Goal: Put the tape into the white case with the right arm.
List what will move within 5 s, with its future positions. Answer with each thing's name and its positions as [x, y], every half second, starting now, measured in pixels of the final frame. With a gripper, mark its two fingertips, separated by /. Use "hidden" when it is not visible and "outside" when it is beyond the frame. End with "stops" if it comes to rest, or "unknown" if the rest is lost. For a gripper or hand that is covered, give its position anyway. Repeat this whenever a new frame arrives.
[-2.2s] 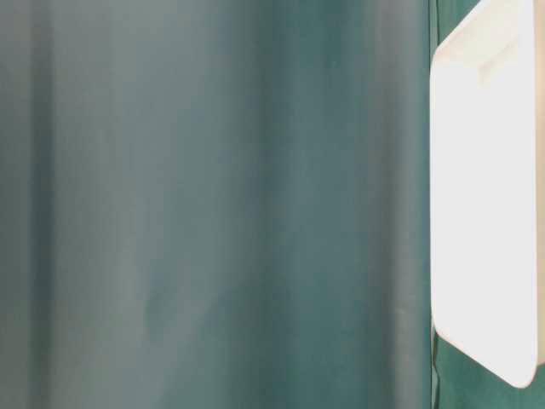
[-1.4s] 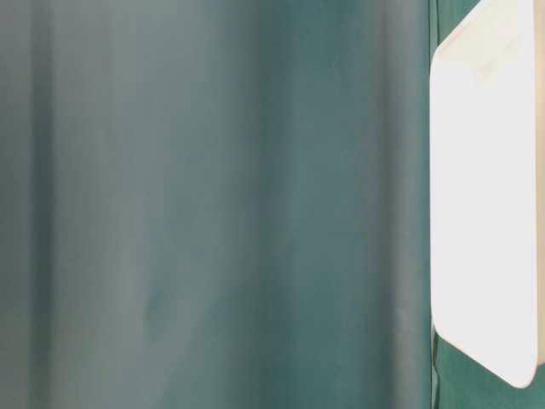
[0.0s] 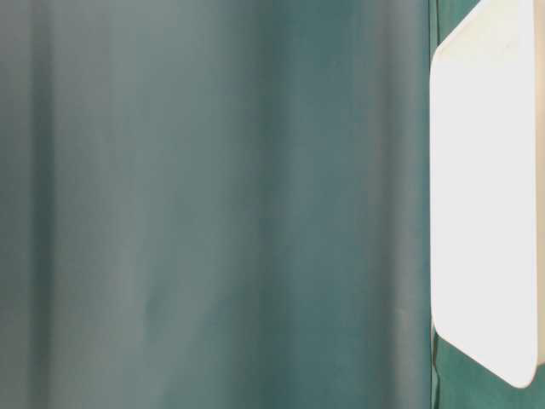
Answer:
black robot gripper: outside outside outside outside outside outside [543, 111]/[543, 158] [543, 146]/[543, 176] [543, 196]/[543, 208] [543, 209]/[543, 215] [543, 206]/[543, 210]

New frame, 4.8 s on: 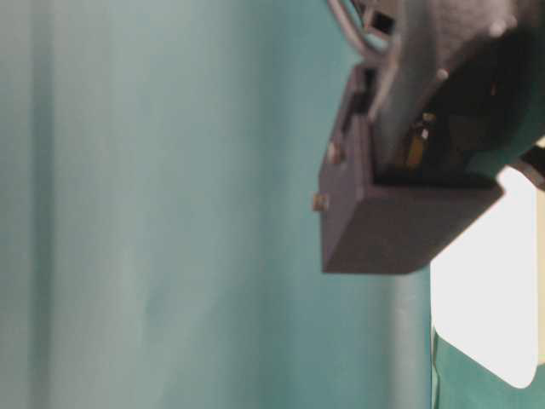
red tape roll: hidden hidden hidden [541, 181] [465, 184] [423, 188] [441, 187] [482, 199] stops
black robot gripper: [543, 213]/[543, 217] [543, 196]/[543, 201] [543, 171]/[543, 181] [543, 181]/[535, 198] [458, 188]/[447, 193] [417, 190]/[407, 192] [429, 188]/[420, 189] [438, 184]/[431, 189] [449, 87]/[410, 94] [455, 10]/[415, 26] outside

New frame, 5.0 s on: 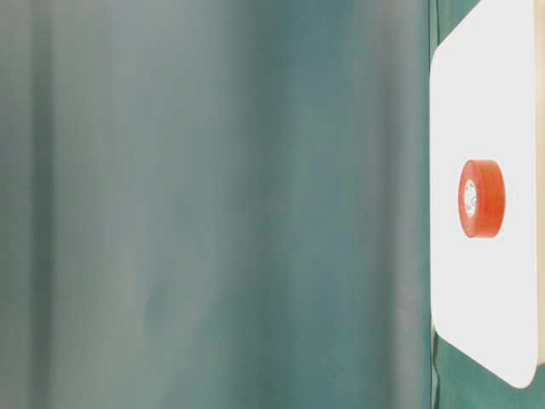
black robot gripper: outside outside outside outside outside [543, 27]/[531, 56] [543, 127]/[543, 170] [543, 180]/[543, 216] [543, 184]/[543, 209] [543, 196]/[543, 213] [543, 204]/[543, 217]

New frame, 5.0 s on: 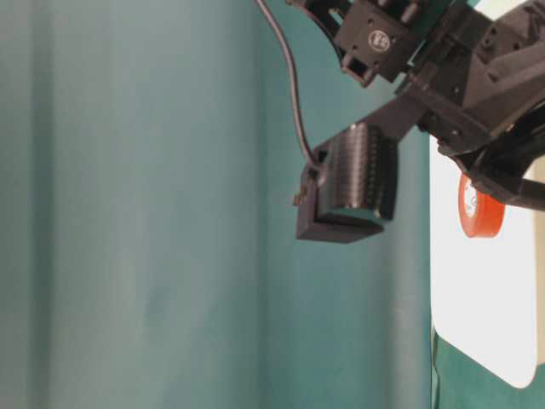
black tape roll: hidden hidden hidden [543, 213] [486, 199] [456, 184] [456, 189] [505, 199] [515, 201] stops
black robot gripper: [543, 204]/[543, 217] [543, 204]/[543, 214] [543, 201]/[543, 208] [543, 210]/[543, 214] [512, 209]/[489, 207] [481, 199]/[458, 193] [477, 206]/[455, 198] [502, 198]/[475, 193] [496, 129]/[459, 128] outside outside

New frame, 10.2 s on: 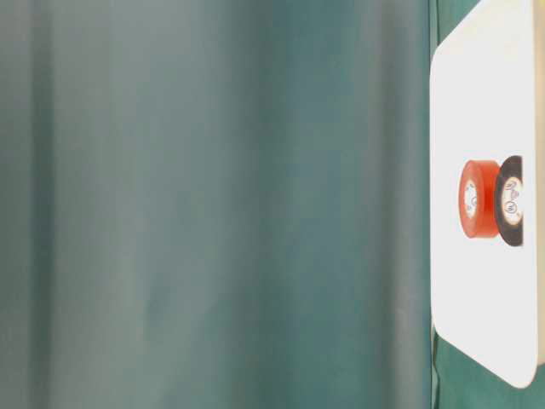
yellow tape roll: hidden hidden [521, 15] [470, 47] [461, 61] [489, 73] [515, 84] stops
black robot gripper: outside outside outside [493, 42]/[460, 54] [491, 55]/[460, 63] [503, 50]/[463, 62] [515, 43]/[467, 60] outside outside outside outside

